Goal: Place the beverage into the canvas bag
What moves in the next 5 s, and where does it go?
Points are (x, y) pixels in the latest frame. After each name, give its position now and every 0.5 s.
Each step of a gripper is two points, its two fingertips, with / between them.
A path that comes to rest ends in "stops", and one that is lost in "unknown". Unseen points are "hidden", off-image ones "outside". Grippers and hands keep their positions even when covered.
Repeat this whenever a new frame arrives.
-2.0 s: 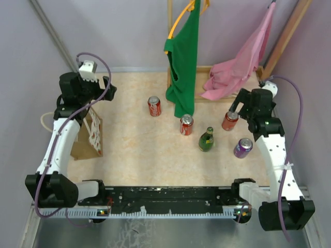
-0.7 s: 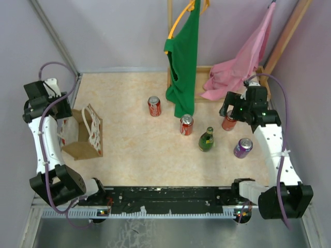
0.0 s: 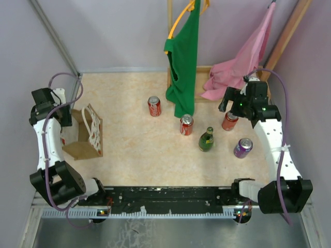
canvas bag: (83, 134) (83, 134) (90, 133) (105, 133) (119, 134) (131, 137) (143, 140) (152, 142) (159, 141) stops
robot's left gripper: (57, 124)/(68, 123) (63, 129)/(66, 129) (73, 126)/(73, 126) (92, 125)/(92, 125) (108, 126)/(108, 126) (121, 131)/(121, 131) (134, 134)/(134, 134) (146, 136)/(146, 136) (152, 135)/(152, 135) (153, 138)/(153, 138) (147, 137)/(159, 139)
robot's right gripper: (220, 107)/(239, 112) (220, 107)/(239, 112) (220, 105)/(239, 110) (220, 108)/(238, 114) (221, 108)/(240, 114) (221, 111)/(240, 116) (221, 112)/(240, 117) (222, 113)/(241, 118) (222, 115)/(242, 119) stops

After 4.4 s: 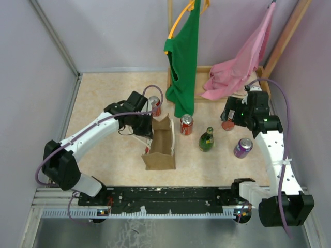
red cola can: (154, 106) (154, 106) (154, 106) (154, 106) (154, 106) (154, 106) (154, 106) (154, 106) (153, 104) (150, 100) (147, 94)
robot's left gripper: (153, 138)/(153, 138) (148, 137)/(159, 139) (146, 134)/(157, 137) (145, 131)/(156, 135) (149, 93)/(161, 97) (145, 88)/(157, 92) (146, 94)/(158, 100) (150, 98)/(161, 104) (149, 101)/(160, 106) (149, 101)/(159, 106) (142, 87)/(152, 93)
robot's right gripper: (222, 116)/(242, 120) (222, 117)/(242, 122) (222, 117)/(242, 122) (222, 116)/(241, 121) (223, 114)/(243, 120) (224, 109)/(244, 115) (223, 112)/(243, 118) (223, 115)/(242, 121) (223, 117)/(242, 123) stops

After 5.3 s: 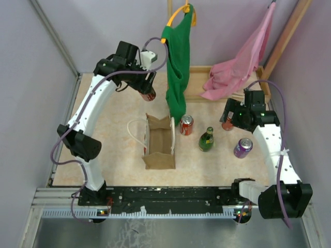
red cola can: (147, 92) (145, 107) (155, 119) (160, 129) (161, 133) (163, 132) (161, 132) (162, 132) (164, 132) (166, 132) (168, 132)
robot's left gripper: (141, 85)/(151, 91) (136, 101)/(146, 108) (150, 110)/(158, 118) (154, 122)/(161, 132) (155, 126)/(163, 135) (158, 125)/(165, 133) (157, 126)/(165, 134) (158, 126)/(166, 134) (159, 126)/(168, 133) (162, 125)/(170, 133) (164, 126)/(172, 133)

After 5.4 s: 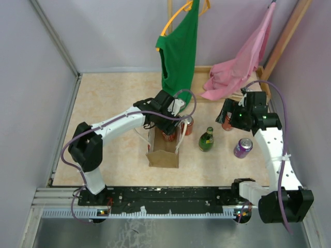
robot's left gripper: (165, 126)/(173, 133) (167, 125)/(175, 132) (167, 122)/(178, 131) (166, 119)/(178, 129) (159, 112)/(173, 122) (145, 104)/(159, 110) (146, 122)/(157, 127) (144, 124)/(153, 127) (141, 122)/(150, 125) stops
robot's right gripper: (217, 120)/(235, 125) (217, 121)/(235, 126) (217, 121)/(235, 126) (217, 121)/(234, 126) (216, 115)/(234, 120) (207, 103)/(224, 106) (196, 99)/(213, 100) (188, 101)/(204, 101) (182, 115)/(198, 114) (179, 120)/(196, 119) (181, 124)/(196, 123)

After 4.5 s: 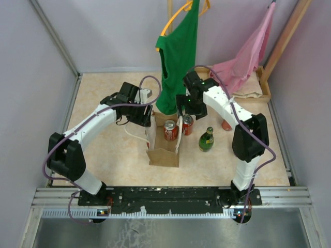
red cola can: (187, 125) (187, 125) (186, 123) (179, 113) (171, 102) (162, 104) (156, 118) (157, 114) (156, 116) (154, 119) (153, 123)
robot's left gripper: (141, 122)/(150, 125) (141, 122)/(150, 125) (141, 122)/(150, 125) (142, 121)/(150, 124) (140, 118)/(149, 121) (140, 118)/(148, 120) (141, 119)/(146, 120) (142, 119)/(147, 119) (141, 115)/(149, 114) (139, 113)/(147, 111) (139, 107)/(146, 105)
robot's right gripper: (179, 120)/(196, 119) (181, 124)/(196, 123) (183, 125)/(195, 124) (182, 102)/(195, 101) (173, 87)/(186, 86) (155, 102)/(168, 100) (152, 115)/(164, 112) (153, 110)/(165, 108) (153, 114)/(165, 112) (150, 115)/(162, 112) (149, 118)/(161, 115)

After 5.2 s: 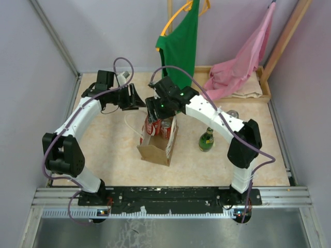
red cola can: (153, 125) (153, 128) (154, 132) stops
robot's right gripper: (150, 122)/(161, 118) (149, 125)/(159, 120) (150, 131)/(160, 125) (150, 131)/(159, 124) (149, 130)/(158, 123) (150, 131)/(158, 123) (150, 130)/(159, 121) (151, 128)/(160, 118) (151, 126)/(161, 117) (150, 124)/(160, 114) (155, 92)/(169, 85)

